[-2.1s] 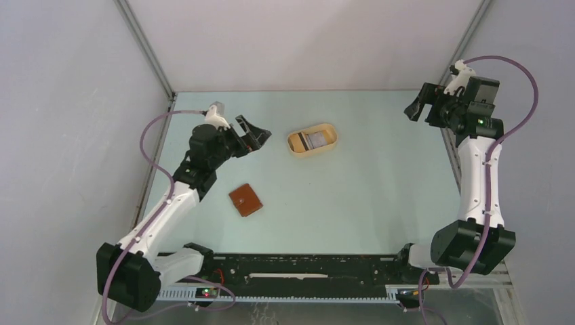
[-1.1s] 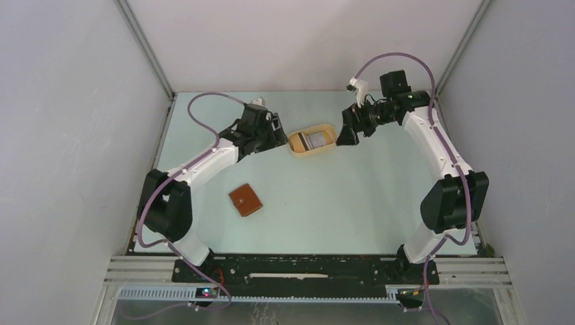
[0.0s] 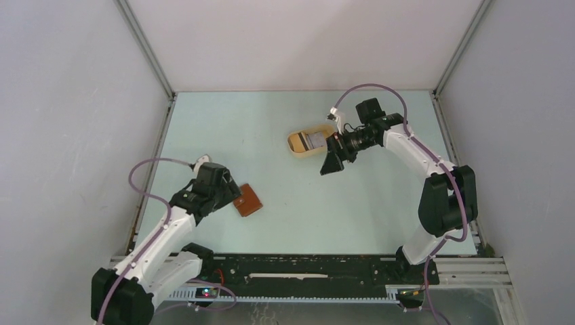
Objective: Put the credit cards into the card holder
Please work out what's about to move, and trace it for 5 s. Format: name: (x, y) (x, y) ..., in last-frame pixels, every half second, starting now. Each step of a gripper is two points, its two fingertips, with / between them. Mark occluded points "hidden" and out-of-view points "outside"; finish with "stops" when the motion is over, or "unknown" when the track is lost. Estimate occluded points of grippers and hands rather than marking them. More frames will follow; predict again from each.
brown leather card holder: (245, 200) (245, 200) (245, 200) (246, 200) (249, 198) (269, 189) (290, 181) (309, 173) (315, 175) (318, 175) (322, 172)
robot's left gripper: (225, 199)/(239, 190) (225, 207)/(238, 193) (231, 210)/(243, 195) (231, 211)/(240, 197) (235, 195)/(238, 190) (250, 183)/(250, 183) (292, 162)/(292, 162) (304, 159)/(304, 159) (314, 159)/(314, 159) (307, 160)/(310, 157) (295, 151)/(309, 154)
robot's right gripper: (321, 173)/(329, 164) (320, 178)/(328, 169) (319, 179)/(326, 170) (319, 179)/(325, 171) (318, 180)/(325, 171) (316, 182)/(322, 175) (313, 187)/(321, 187) (324, 173)/(330, 175) (322, 171)/(324, 173) (324, 174)/(324, 174) (331, 168)/(331, 168)

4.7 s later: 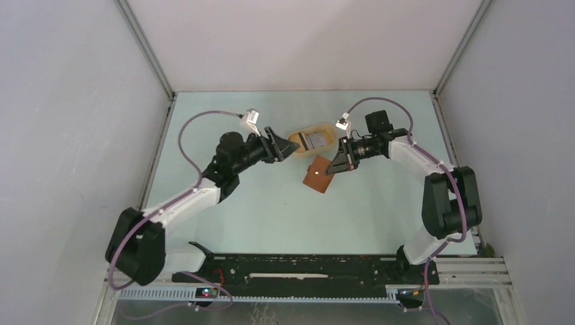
brown leather card holder: (319, 174) (324, 171) (325, 171) (325, 171) (325, 174) (326, 178) stops
robot's left gripper: (289, 146)/(299, 145) (304, 161)/(318, 166) (312, 165)/(325, 170) (314, 168)/(322, 171) (307, 166)/(315, 167) (295, 164)/(308, 165) (308, 166)/(324, 169) (306, 174)/(322, 177) (305, 171)/(315, 173) (314, 172)/(319, 173) (316, 174)/(316, 174)
robot's right gripper: (327, 172)/(327, 172) (332, 169)/(332, 169) (331, 169)/(331, 169) (329, 170)/(329, 170) (330, 171)/(330, 171) (333, 177)/(333, 177) stops

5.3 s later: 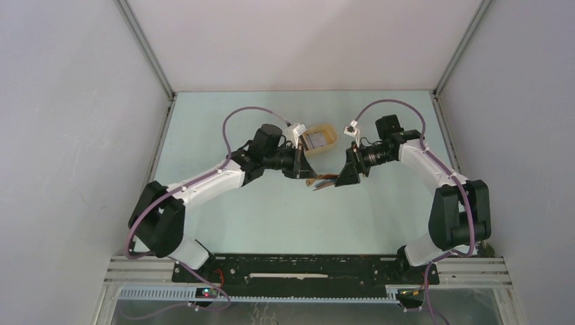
brown leather card holder: (324, 181) (325, 183) (326, 185) (325, 188) (327, 193) (326, 199) (322, 204) stops
robot's left gripper: (316, 175)/(316, 175) (311, 183)/(311, 183) (312, 187)/(312, 187) (317, 191)/(317, 191) (321, 191)/(321, 191) (316, 198)/(316, 198) (299, 213)/(299, 213) (297, 219)/(297, 219) (296, 218)/(297, 218) (300, 215)/(300, 215) (300, 215)/(301, 215)
robot's right gripper: (335, 183)/(340, 176) (343, 182)/(349, 174) (354, 201)/(360, 189) (354, 198)/(360, 186) (344, 202)/(350, 193) (342, 192)/(350, 188) (332, 196)/(335, 194) (330, 201)/(334, 199) (329, 204)/(332, 202) (337, 192)/(341, 191) (331, 194)/(335, 192)

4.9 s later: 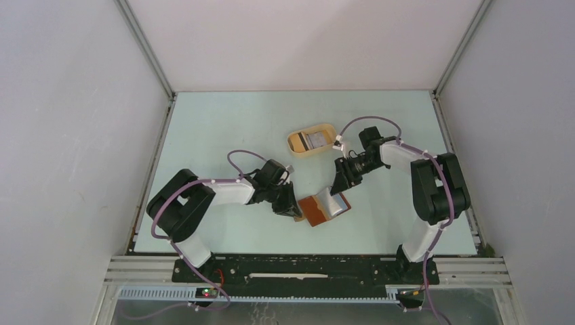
robot's left gripper: (300, 215)/(300, 215) (301, 215)/(301, 215) (301, 214)/(302, 213) (297, 211)/(301, 210) (286, 207)/(291, 206) (286, 198)/(290, 197) (302, 197)/(304, 196) (303, 203)/(305, 203) (304, 206)/(306, 205) (304, 204)/(308, 203) (306, 201)/(313, 197)
robot's right gripper: (331, 193)/(335, 191) (329, 197)/(333, 195) (323, 202)/(326, 201) (319, 206)/(322, 205) (322, 200)/(325, 198) (309, 213)/(309, 213) (316, 204)/(317, 203) (331, 192)/(334, 191) (327, 198)/(331, 197) (323, 200)/(326, 199) (316, 204)/(318, 204)

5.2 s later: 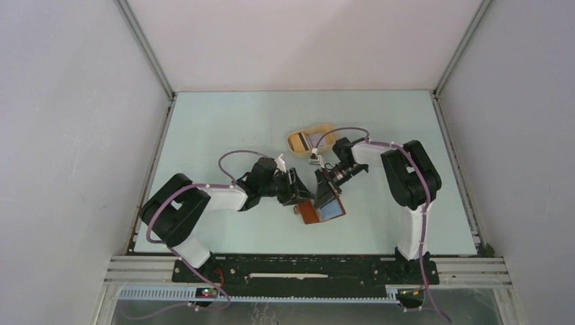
robot's left gripper: (306, 200)/(314, 197) (306, 203)/(308, 202) (303, 205)/(304, 205) (300, 207)/(302, 207) (303, 193)/(306, 192) (309, 197)/(310, 197) (305, 200)/(307, 200) (301, 184)/(304, 184) (268, 135)/(284, 135) (259, 134)/(276, 126) (277, 148)/(289, 140)
robot's right gripper: (314, 207)/(316, 208) (313, 208)/(315, 209) (319, 204)/(321, 204) (312, 215)/(312, 215) (311, 216)/(311, 216) (315, 207)/(316, 207) (324, 188)/(325, 187) (327, 134)/(334, 124) (317, 124)/(325, 119) (306, 132)/(315, 132) (299, 136)/(310, 137)

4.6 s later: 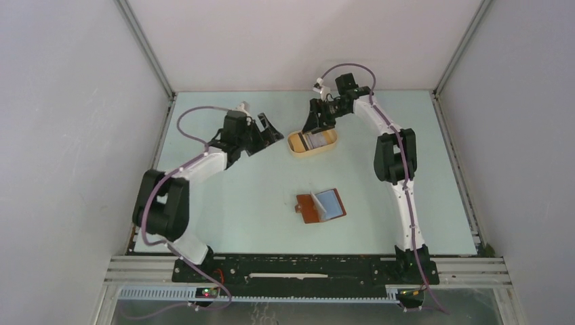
grey credit card with black stripe: (312, 140) (312, 140) (312, 140) (311, 142) (310, 142) (310, 142) (310, 142) (308, 142) (299, 143) stops
robot's left gripper: (266, 145)/(282, 136) (279, 147)/(290, 140) (284, 149)/(291, 144) (287, 151)/(291, 148) stops
robot's right gripper: (303, 133)/(312, 133) (299, 136)/(310, 137) (298, 140)/(308, 142) (295, 142)/(304, 145) (296, 139)/(302, 144) (296, 136)/(301, 143) (294, 138)/(301, 144) (291, 142)/(301, 145) (285, 139)/(291, 143) (284, 144)/(291, 147) (289, 137)/(298, 137)

